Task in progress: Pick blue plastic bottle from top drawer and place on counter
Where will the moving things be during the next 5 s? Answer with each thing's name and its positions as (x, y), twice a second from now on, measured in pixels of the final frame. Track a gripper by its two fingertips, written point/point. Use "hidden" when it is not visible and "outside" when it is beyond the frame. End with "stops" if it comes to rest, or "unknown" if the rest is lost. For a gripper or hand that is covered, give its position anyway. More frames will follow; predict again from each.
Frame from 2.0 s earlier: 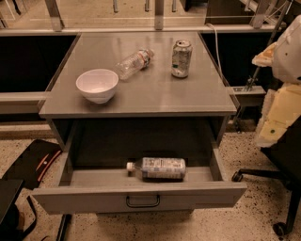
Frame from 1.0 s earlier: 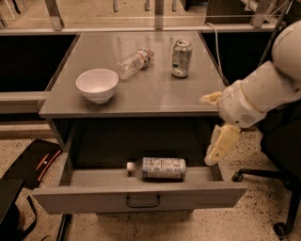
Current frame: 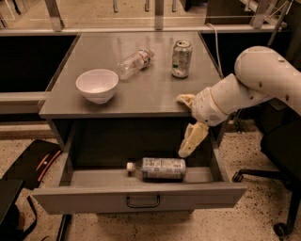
white gripper with yellow fingers: (178, 98)/(182, 155) (172, 96)/(177, 154) (161, 95)/(172, 153) (150, 88)/(164, 150) (145, 86)/(161, 149) (137, 83)/(156, 154) (121, 78)/(147, 168) (127, 79)/(155, 177) (163, 65)/(185, 160) (199, 53)/(215, 144) (200, 58)/(215, 146)

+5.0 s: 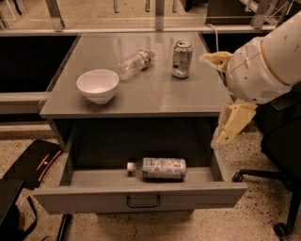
white gripper with yellow fingers: (200, 58)/(215, 146) (200, 82)/(212, 165) (185, 97)/(203, 173) (169, 114)/(192, 183) (166, 116)/(187, 185) (169, 119)/(188, 184) (170, 123)/(188, 183) (168, 125)/(185, 185) (159, 129)/(174, 190) (152, 134)/(164, 196) (155, 125)/(165, 187)

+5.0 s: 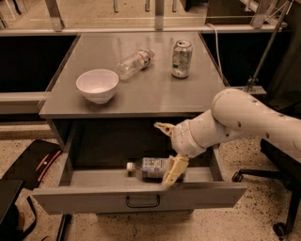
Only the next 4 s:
grey drawer with black handle: (141, 169) (141, 169) (141, 169) (141, 169) (141, 169) (141, 169) (141, 166) (141, 162) (141, 161)
blue plastic bottle: (158, 168) (158, 168) (158, 168) (158, 168) (158, 168) (158, 168) (158, 165) (157, 160) (157, 159)
white gripper with yellow fingers: (155, 125)/(165, 187) (161, 119)/(174, 166) (156, 123)/(165, 181) (150, 127)/(156, 195) (151, 129)/(156, 195) (152, 130)/(155, 195) (151, 128)/(152, 191) (156, 120)/(156, 183) (171, 95)/(173, 164)

